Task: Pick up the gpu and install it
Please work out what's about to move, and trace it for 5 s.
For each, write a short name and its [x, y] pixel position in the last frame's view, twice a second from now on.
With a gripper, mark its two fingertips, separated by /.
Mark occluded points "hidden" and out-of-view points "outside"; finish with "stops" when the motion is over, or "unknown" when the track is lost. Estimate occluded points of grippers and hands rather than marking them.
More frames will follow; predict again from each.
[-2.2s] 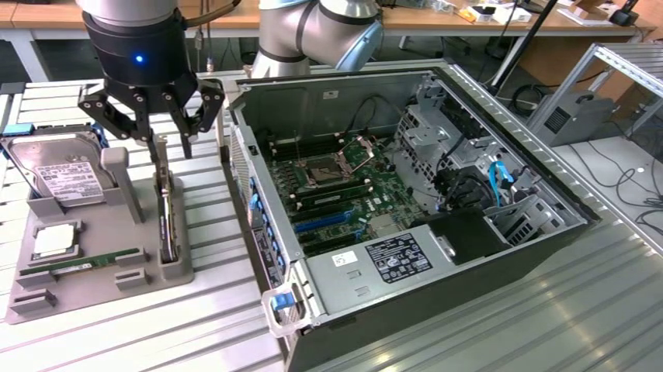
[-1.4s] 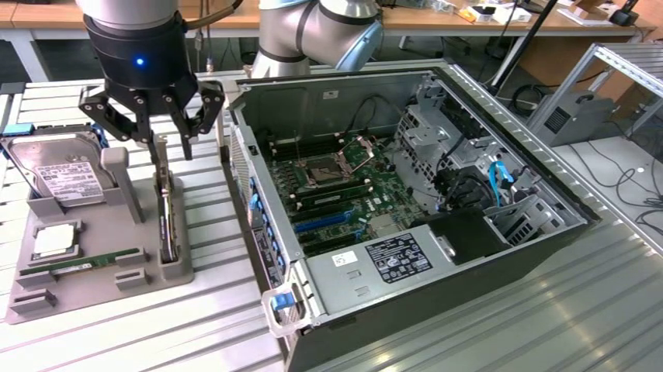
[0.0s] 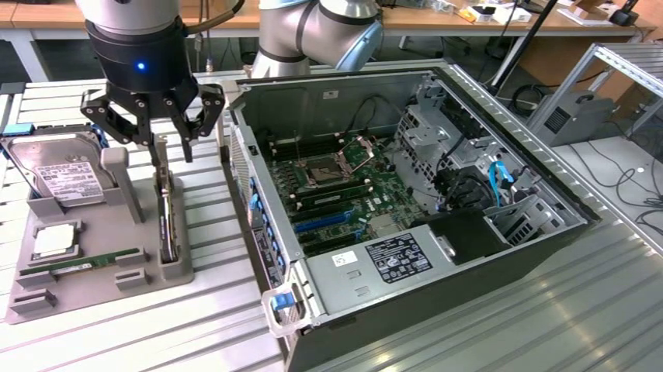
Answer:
gripper: [187, 157]/[159, 160] [187, 158]/[159, 161] [187, 159]/[159, 162] [187, 160]/[159, 163] [187, 160]/[159, 163] [188, 161]/[160, 164] [188, 163]/[160, 166] [188, 165]/[161, 169] [187, 167]/[160, 170] stops

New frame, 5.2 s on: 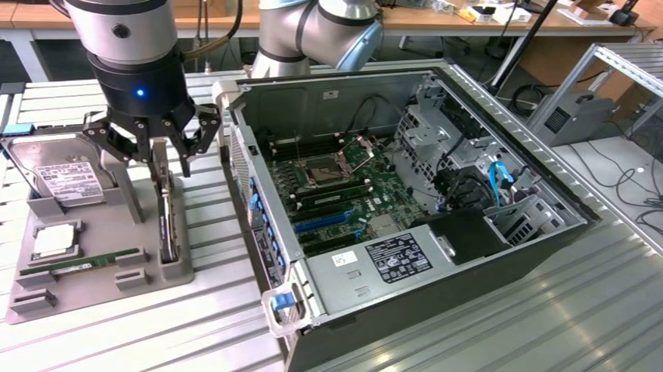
gripper: [185, 172]/[157, 175] [184, 174]/[157, 177] [184, 175]/[157, 179] [185, 177]/[158, 181] [185, 179]/[158, 182] [185, 181]/[158, 184] [185, 183]/[159, 187] [184, 186]/[158, 190] [181, 191]/[154, 195] [180, 195]/[154, 199] [179, 199]/[153, 203]

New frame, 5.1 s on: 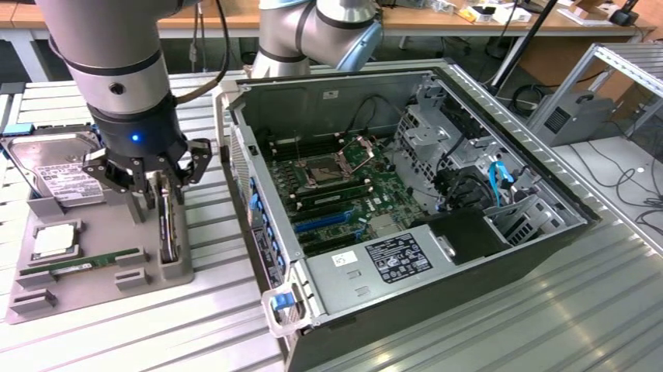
gripper: [179, 200]/[153, 203] [179, 204]/[154, 208] [180, 209]/[155, 213] [180, 211]/[155, 215] [180, 213]/[155, 217] [180, 213]/[156, 217] [174, 214]/[161, 216] [174, 214]/[161, 216] [174, 214]/[161, 216] [174, 211]/[160, 213] [171, 202]/[158, 204]

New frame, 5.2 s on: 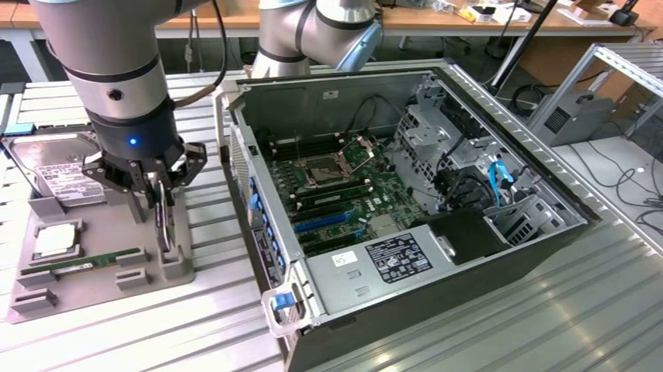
slim graphics card: [165, 209] [165, 207] [164, 205] [164, 204] [164, 200] [163, 197] [162, 193] [161, 188] [160, 182] [158, 176] [156, 170]
gripper: [171, 200]/[157, 202] [170, 198]/[157, 200] [170, 196]/[156, 198] [169, 193]/[156, 195] [168, 190]/[155, 192] [168, 186]/[154, 187] [167, 182]/[153, 184] [165, 176]/[151, 178] [164, 169]/[150, 171] [162, 162]/[148, 164] [160, 154]/[146, 156]

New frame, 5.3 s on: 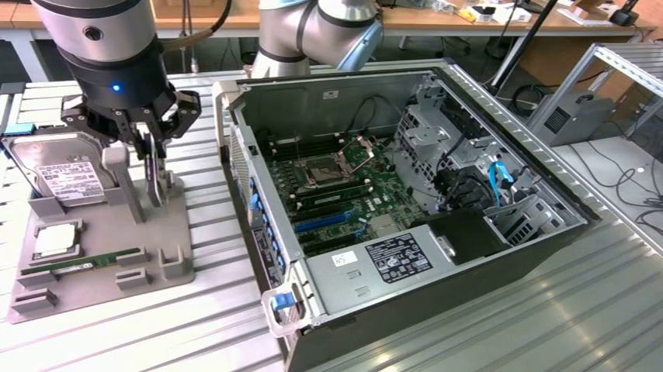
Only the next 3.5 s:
slim graphics card: [155, 166] [154, 160] [152, 153] [151, 147] [149, 141] [147, 135] [145, 128] [144, 122]
gripper: [159, 150]/[145, 152] [157, 141]/[142, 143] [156, 135]/[141, 136] [154, 128]/[139, 129] [153, 121]/[137, 122] [151, 113]/[135, 114] [149, 106]/[133, 107] [148, 100]/[132, 100]

